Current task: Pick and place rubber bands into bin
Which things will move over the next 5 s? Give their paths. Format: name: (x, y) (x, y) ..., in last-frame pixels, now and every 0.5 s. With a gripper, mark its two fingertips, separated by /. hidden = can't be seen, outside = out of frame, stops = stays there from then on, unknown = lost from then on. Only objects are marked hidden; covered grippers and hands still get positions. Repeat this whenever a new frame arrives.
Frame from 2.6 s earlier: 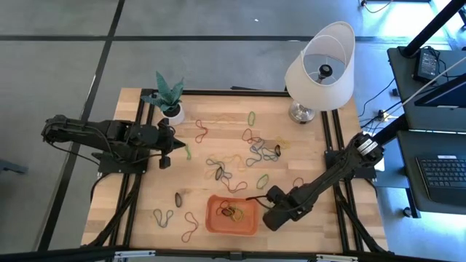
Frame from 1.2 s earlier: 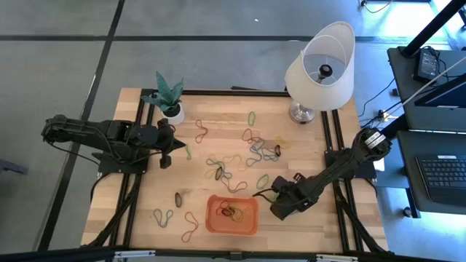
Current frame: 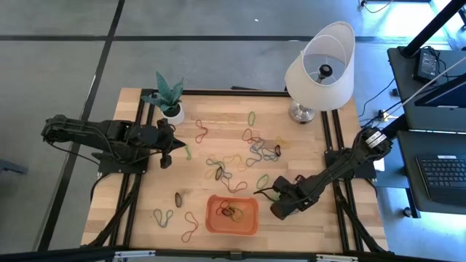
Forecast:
green rubber band: (277, 195) hidden hidden hidden hidden hidden hidden hidden (240, 218) stops
robot's left gripper: (185, 145)/(185, 145) (186, 145)/(186, 145) (188, 153)/(188, 153) (184, 173)/(184, 174) (178, 183)/(178, 184) (178, 183)/(178, 183) (186, 193)/(186, 193) (194, 202)/(194, 202) (175, 206)/(175, 207) (166, 211)/(171, 216) (164, 217)/(169, 221)
robot's right gripper: (284, 197)/(284, 197) (270, 193)/(270, 193) (243, 201)/(243, 201) (230, 211)/(230, 211) (243, 217)/(243, 216) (242, 214)/(247, 209) (248, 203)/(250, 198) (273, 194)/(273, 194) (286, 195)/(286, 193) (286, 199)/(286, 198) (286, 199)/(286, 198)

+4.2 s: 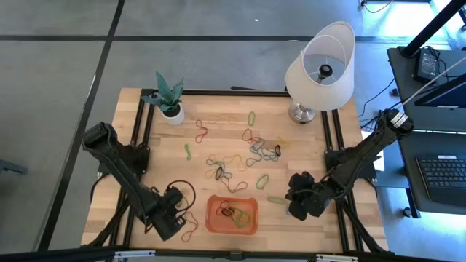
robot's left gripper: (170, 210)/(172, 212) (166, 214)/(172, 219) (165, 219)/(169, 223) (166, 226)/(166, 226) (174, 222)/(174, 222) (197, 205)/(197, 205) (235, 204)/(235, 204) (231, 216)/(231, 217) (226, 206)/(228, 212) (215, 199)/(215, 200) (205, 183)/(205, 183)
robot's right gripper: (286, 199)/(286, 197) (286, 200)/(286, 198) (286, 199)/(286, 198) (286, 199)/(286, 198) (286, 199)/(286, 198) (286, 199)/(286, 199) (286, 199)/(286, 198) (287, 198)/(287, 197) (287, 198)/(287, 197) (282, 200)/(282, 199) (267, 189)/(267, 189)

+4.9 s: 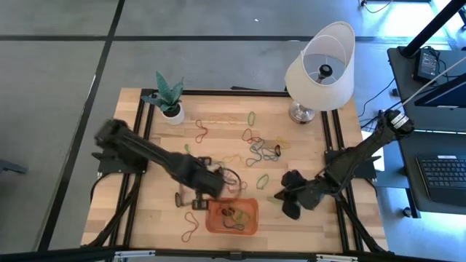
yellow rubber band: (234, 162) hidden hidden hidden (235, 167) (237, 196) (239, 213) hidden (238, 214) stops
robot's left gripper: (210, 187)/(210, 187) (191, 167)/(191, 167) (183, 159)/(183, 159) (183, 159)/(183, 159) (183, 159)/(183, 159) (185, 159)/(185, 159) (186, 159)/(186, 159) (185, 163)/(185, 163) (185, 164)/(185, 164) (195, 157)/(195, 157) (213, 131)/(213, 131)
robot's right gripper: (273, 196)/(273, 196) (239, 158)/(239, 158) (236, 153)/(239, 150) (236, 158)/(242, 154) (240, 157)/(240, 157) (239, 162)/(239, 162) (238, 200)/(238, 200) (247, 213)/(247, 212) (249, 213)/(252, 208) (252, 192)/(252, 191) (267, 177)/(267, 177)

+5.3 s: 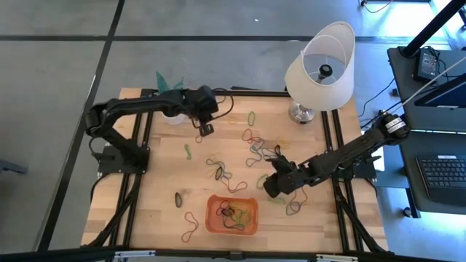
red rubber band: (202, 131) (202, 131) (202, 131) (201, 131) (200, 131) (200, 132) (198, 136) (199, 142) (205, 152) hidden hidden
robot's left gripper: (212, 118)/(212, 118) (202, 120)/(205, 124) (203, 128)/(205, 132) (205, 132)/(205, 132) (208, 128)/(208, 128) (204, 128)/(208, 132) (204, 134)/(207, 136) (206, 139)/(206, 139) (218, 157)/(218, 157) (230, 201)/(230, 201) (223, 212)/(223, 212)
robot's right gripper: (267, 180)/(267, 180) (269, 179)/(269, 178) (270, 178)/(271, 178) (272, 181)/(272, 181) (275, 181)/(275, 180) (274, 181)/(274, 180) (271, 178)/(271, 177) (272, 175)/(273, 175) (280, 180)/(281, 180) (282, 190)/(282, 189) (279, 196)/(279, 195)

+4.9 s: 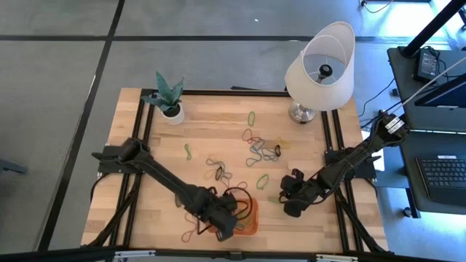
green rubber band: (240, 218) (240, 218) (238, 217) (230, 214) stops
gray-blue rubber band: (233, 223) (233, 223) (231, 222) (221, 218) stops
yellow rubber band: (240, 214) (240, 214) (238, 213) (231, 211) stops
red rubber band: hidden hidden (215, 212) (208, 207) stops
orange plastic bin: (232, 215) (232, 215) (229, 214) (220, 209) stops
robot's left gripper: (225, 216)/(225, 216) (219, 205)/(221, 207) (217, 208)/(220, 212) (195, 189)/(196, 194) (200, 155)/(200, 160) (200, 149)/(200, 154) (194, 136)/(194, 141) stops
robot's right gripper: (280, 195)/(280, 195) (279, 196)/(279, 196) (279, 197)/(279, 196) (275, 194)/(275, 193) (259, 176)/(259, 176) (254, 149)/(254, 149) (254, 147)/(254, 147) (251, 150)/(255, 147) (251, 148)/(254, 146) stops

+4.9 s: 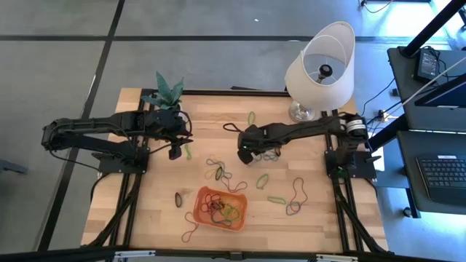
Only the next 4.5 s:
green rubber band: (230, 213) (230, 213) (230, 213) (230, 213) (230, 213) hidden hidden hidden hidden (242, 215)
gray-blue rubber band: (221, 218) (221, 218) (221, 218) hidden hidden hidden hidden hidden hidden (233, 219)
yellow rubber band: (230, 210) (230, 210) (230, 210) hidden hidden hidden hidden hidden hidden (242, 211)
red rubber band: (209, 204) (209, 204) (209, 204) (209, 204) (210, 203) (215, 202) (218, 203) stops
orange plastic bin: (220, 209) (220, 209) (220, 209) (220, 209) (221, 209) (225, 208) (230, 209) stops
robot's right gripper: (254, 148)/(254, 148) (254, 158)/(254, 158) (240, 185)/(240, 185) (225, 200)/(225, 200) (229, 211)/(229, 211) (243, 210)/(243, 210) (252, 212)/(252, 212) (250, 214)/(250, 211) (242, 217)/(243, 210) (254, 197)/(256, 194)

